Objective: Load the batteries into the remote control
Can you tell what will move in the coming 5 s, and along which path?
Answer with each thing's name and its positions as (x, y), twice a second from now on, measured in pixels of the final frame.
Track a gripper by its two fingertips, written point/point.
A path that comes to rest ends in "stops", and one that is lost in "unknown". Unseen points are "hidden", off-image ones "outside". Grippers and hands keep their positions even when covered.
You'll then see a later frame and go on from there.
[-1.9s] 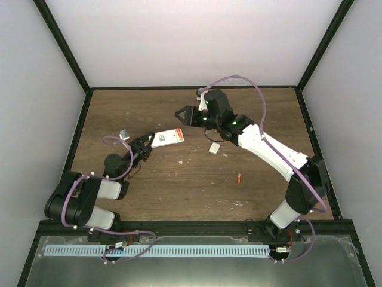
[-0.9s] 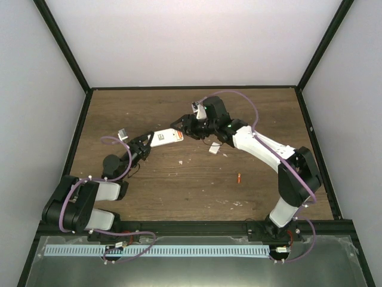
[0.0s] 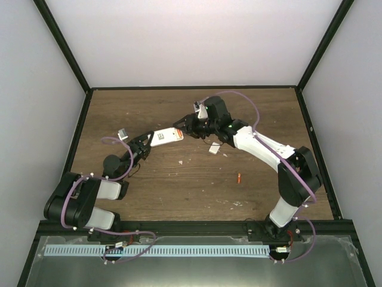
robot's right gripper: (175, 126)/(180, 129) (176, 126)/(180, 129) (177, 126)/(180, 129) (178, 127)/(181, 130) (177, 128)/(180, 130) (177, 129)/(180, 130) (176, 130)/(178, 131) (176, 132)/(178, 133) (177, 132)/(178, 133) (178, 133)/(180, 134) (180, 128)/(189, 129)

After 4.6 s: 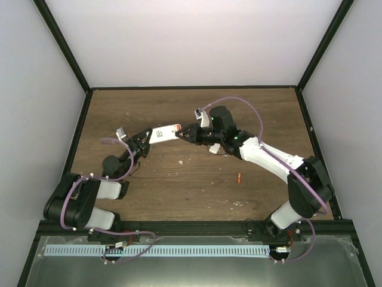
orange battery: (178, 130) (177, 127) (176, 130) (177, 131) (177, 131) (177, 131) (177, 131) (177, 131) (177, 132) (180, 135) (182, 137)
orange battery: (239, 178) (239, 178) (239, 178) (239, 178) hidden hidden hidden hidden hidden hidden (180, 133)
robot's right gripper: (177, 134)/(181, 136) (185, 128)/(195, 129) (224, 159)/(234, 161) (235, 175)/(245, 178) (236, 177)/(245, 179) (236, 179)/(243, 180) (237, 180)/(242, 180) (238, 180)/(239, 180) (221, 161)/(222, 161) (196, 133)/(197, 133) (182, 137)/(183, 137)

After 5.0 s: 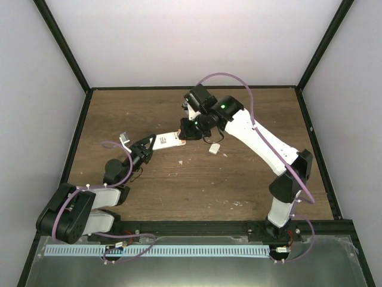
white remote control: (168, 141) (167, 139) (166, 141) (167, 143) (167, 143) (167, 143) (167, 143) (167, 142) (168, 145) (170, 148) (172, 151)
orange battery: (182, 138) hidden hidden hidden hidden hidden (180, 141) (180, 139) (182, 143) (185, 147) (187, 150)
orange battery: (180, 133) (178, 137) (177, 138) (177, 140) (177, 140) (177, 141) (178, 141) (178, 140) (180, 143) (182, 147) (185, 151)
robot's left gripper: (156, 136)/(155, 135) (155, 136)/(155, 135) (155, 137)/(154, 136) (155, 139)/(155, 138) (155, 139)/(155, 138) (155, 139)/(155, 138) (154, 139)/(154, 138) (155, 139)/(154, 138) (156, 141)/(155, 140) (159, 145)/(158, 143) (162, 147)/(161, 146)
robot's right gripper: (182, 137)/(183, 137) (182, 144)/(182, 144) (181, 143)/(181, 143) (180, 144)/(182, 144) (180, 144)/(182, 144) (180, 143)/(180, 143) (179, 140)/(180, 140) (176, 131)/(180, 131) (190, 133)/(210, 128) (185, 145)/(199, 136) (181, 149)/(193, 141)

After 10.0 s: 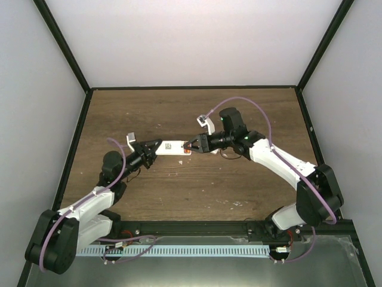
white remote control: (173, 148) (173, 147) (173, 146) (174, 147) (175, 146) (175, 153) (170, 156) stops
orange battery: (188, 148) (189, 147) (189, 147) (190, 147) (191, 147) (190, 155) (185, 158) stops
orange battery: (186, 148) (186, 147) (186, 147) (188, 147) (189, 147) (188, 155) (183, 157) stops
robot's left gripper: (163, 143)/(163, 141) (164, 142)/(163, 140) (164, 141)/(163, 139) (165, 142)/(165, 140) (166, 138)/(165, 136) (165, 147)/(165, 145) (159, 149)/(159, 148) stops
robot's right gripper: (185, 146)/(189, 145) (185, 146)/(189, 144) (185, 144)/(189, 142) (184, 144)/(189, 141) (185, 137)/(193, 134) (198, 129)/(215, 125) (209, 142)/(225, 130) (213, 153)/(225, 139) (213, 157)/(222, 143) stops

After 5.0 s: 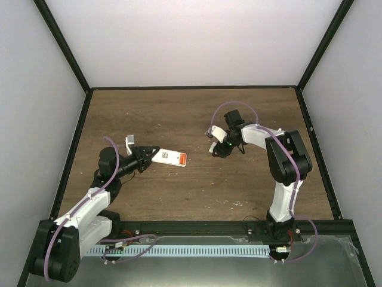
white remote control: (169, 157) (169, 157) (171, 161) (169, 167) (168, 171) (168, 173) stops
orange battery: (184, 159) (184, 159) (185, 164) (183, 170) (181, 174) (182, 175) (182, 176) hidden hidden hidden hidden
orange battery: (181, 158) (181, 158) (183, 163) (180, 169) (180, 173) (179, 175) (180, 176) hidden hidden hidden hidden
white battery cover: (214, 148) (212, 149) (210, 142) (205, 152) (199, 159) (192, 168) (184, 171) (182, 173) (180, 176) stops
robot's left gripper: (160, 150)/(160, 149) (160, 150)/(160, 149) (163, 153)/(163, 151) (161, 159)/(162, 158) (161, 163)/(161, 162) (161, 166)/(161, 164) stops
robot's right gripper: (214, 154)/(220, 144) (213, 153)/(217, 146) (211, 147)/(216, 140) (205, 158)/(210, 150) (199, 162)/(203, 154) (192, 172)/(194, 163) (185, 175)/(186, 166) (185, 179)/(186, 170) stops

